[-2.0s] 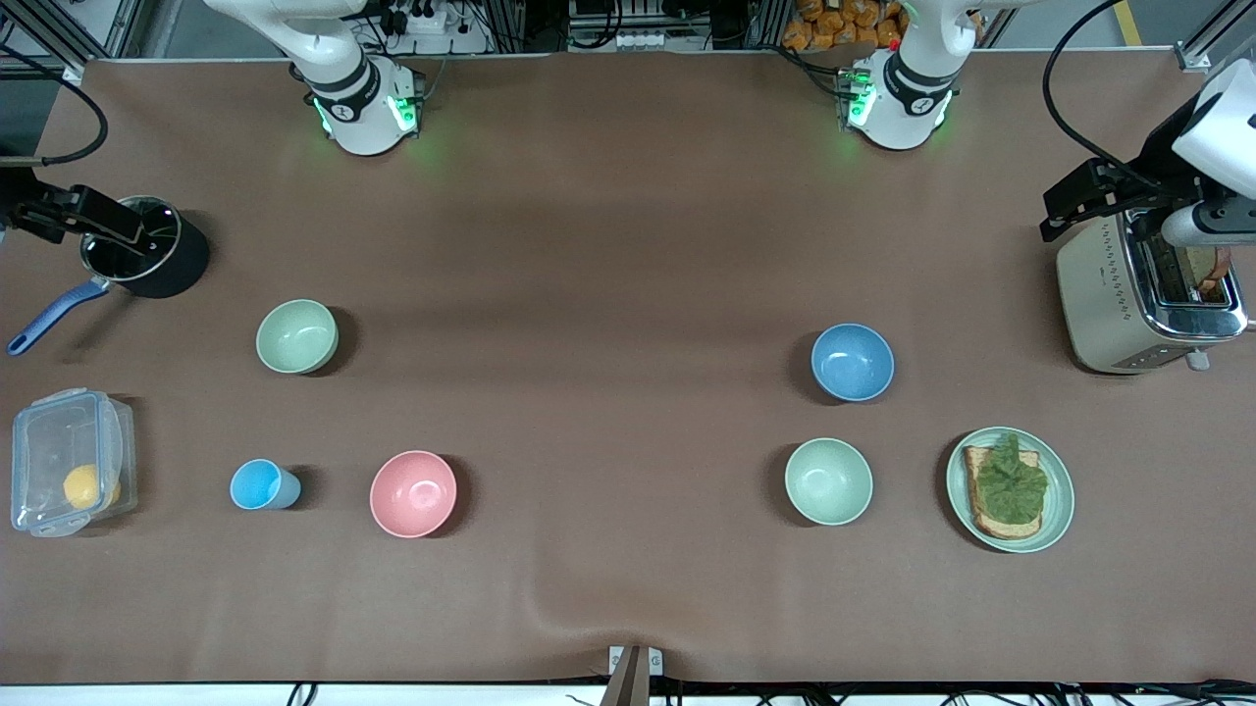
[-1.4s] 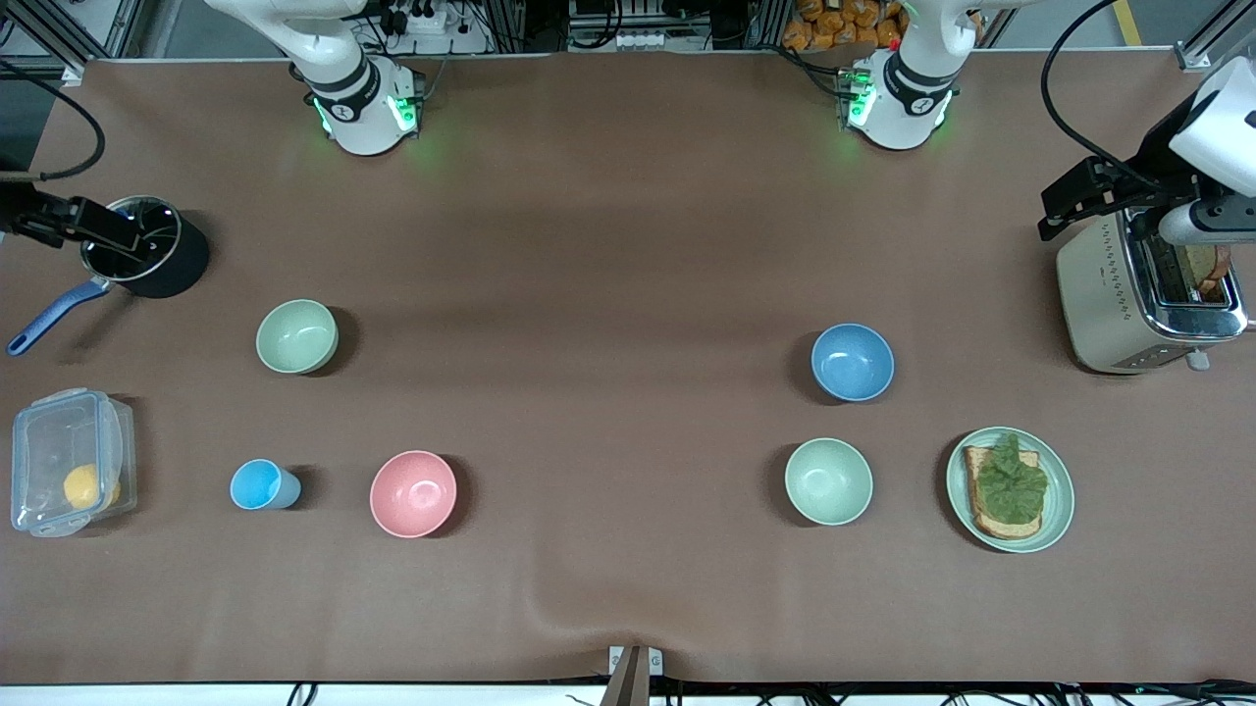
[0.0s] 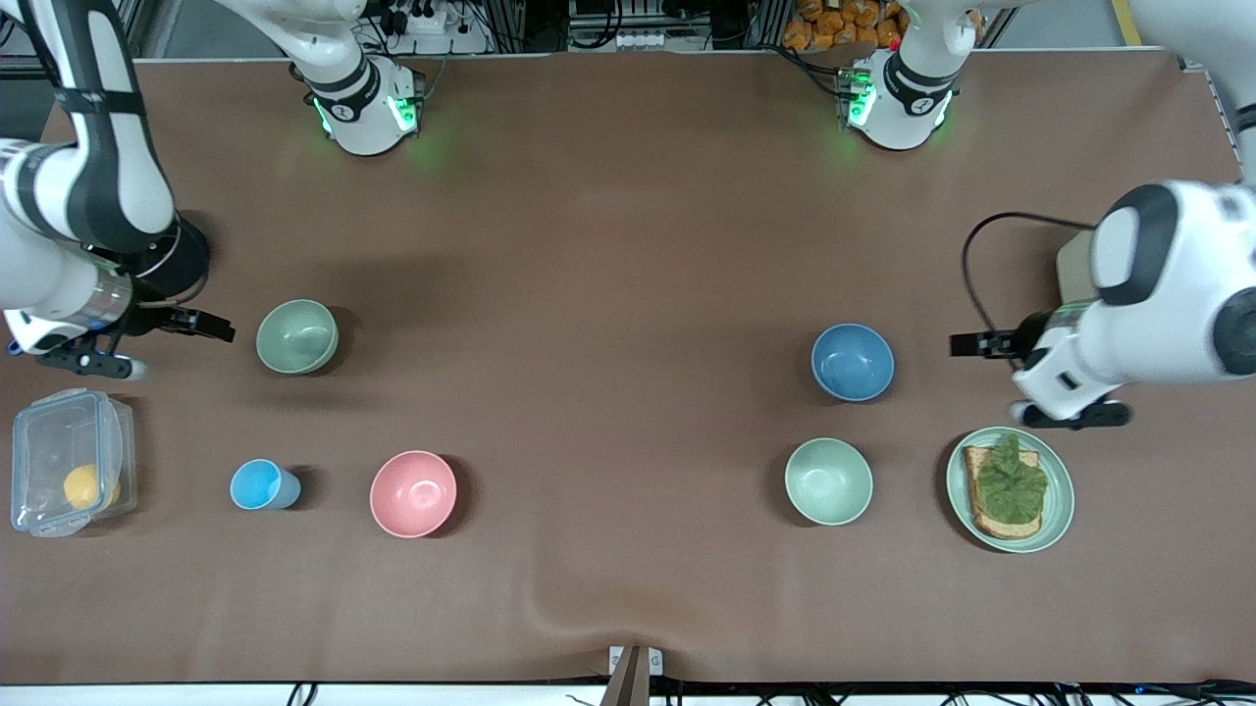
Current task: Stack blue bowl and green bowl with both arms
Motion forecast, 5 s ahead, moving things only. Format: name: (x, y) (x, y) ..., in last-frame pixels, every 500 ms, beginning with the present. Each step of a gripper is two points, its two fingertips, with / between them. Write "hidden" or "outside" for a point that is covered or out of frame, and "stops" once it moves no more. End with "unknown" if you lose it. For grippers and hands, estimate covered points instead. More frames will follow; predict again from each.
green bowl: (296, 337) (296, 337) (293, 337) (294, 340) (303, 346) (381, 354) (476, 355) (581, 337) (623, 333) stops
blue bowl: (852, 363) (852, 363) (852, 363) (852, 363) (852, 363) (847, 363) (818, 356) (787, 349) (792, 350) (796, 351) (776, 348)
robot's left gripper: (951, 348)/(1012, 347) (891, 368)/(945, 369) (863, 364)/(913, 361) (852, 361)/(901, 358) (859, 360)/(888, 357) (870, 360)/(876, 360) (853, 354)/(858, 353) (805, 338)/(810, 337) (823, 346)/(827, 345) (825, 343)/(829, 341) (808, 336)/(813, 335)
robot's right gripper: (176, 327)/(229, 336) (225, 324)/(272, 332) (243, 332)/(271, 338) (267, 333)/(269, 333) (272, 330)/(274, 330) (354, 330)/(356, 331) (453, 328)/(455, 330) (572, 308)/(573, 310) (610, 309)/(611, 310) (613, 317)/(614, 320) (588, 306)/(605, 336)

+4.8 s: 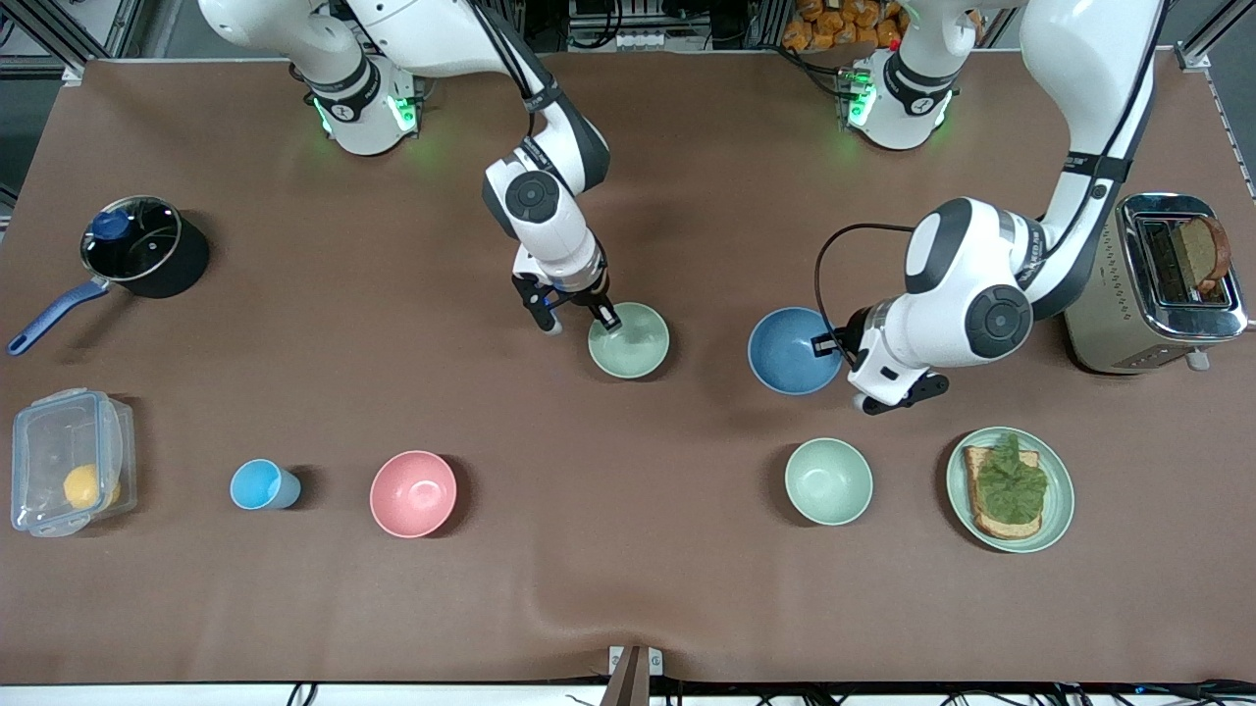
blue bowl: (793, 351) (748, 342) (695, 332) (665, 331) (635, 331) stops
robot's left gripper: (821, 341)/(825, 339) (781, 330)/(785, 329) (722, 322)/(726, 321) (692, 328)/(697, 327) (661, 322)/(665, 321) (656, 322)/(665, 320) (643, 336)/(686, 326) (696, 359)/(749, 345) (840, 414)/(897, 391) (954, 408)/(1020, 391) (1011, 335)/(1086, 326)
robot's right gripper: (602, 312)/(614, 330) (558, 303)/(580, 348) (553, 323)/(567, 371) (566, 329)/(577, 376) (574, 330)/(583, 377) (574, 330)/(583, 377) (573, 329)/(582, 376) (531, 309)/(550, 357) (435, 290)/(465, 337) (352, 295)/(398, 333) (230, 297)/(285, 325)

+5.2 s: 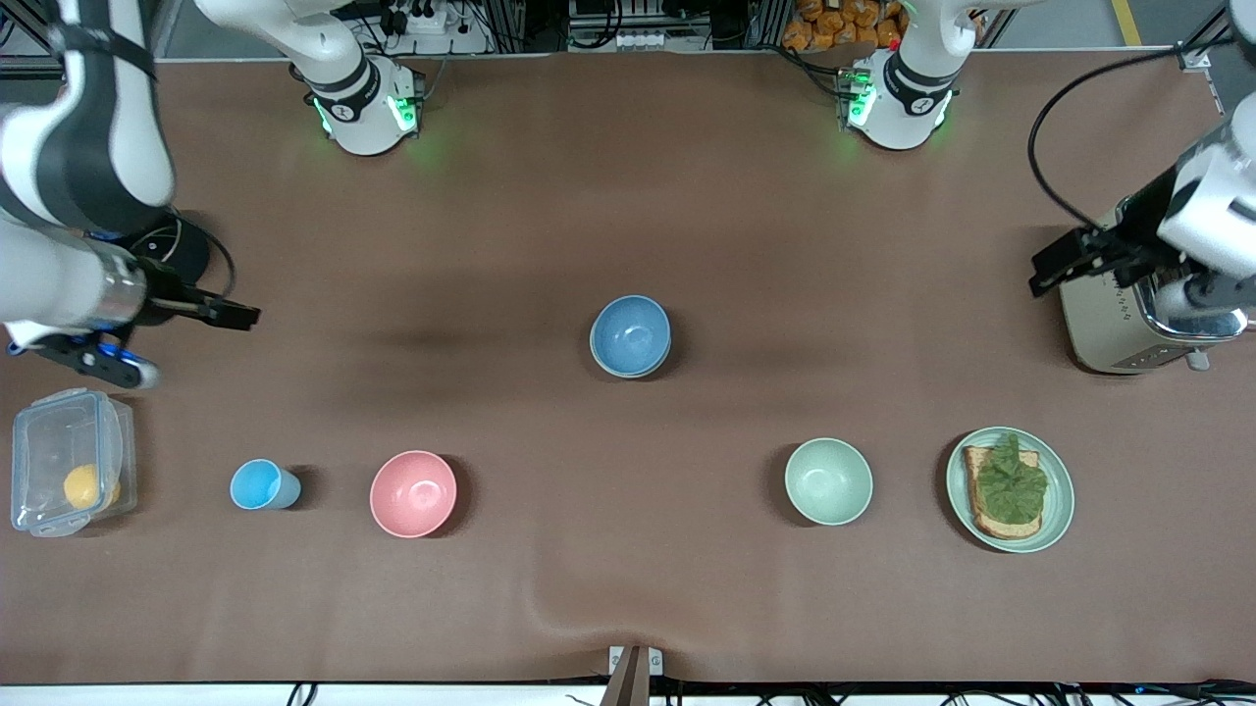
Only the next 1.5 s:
robot's left gripper: (1035, 290)/(1113, 281) (1034, 257)/(1115, 255) (1043, 250)/(1127, 248) (1033, 245)/(1118, 245)
robot's right gripper: (192, 292)/(252, 315) (84, 277)/(151, 296) (52, 254)/(125, 270) (82, 259)/(154, 273)

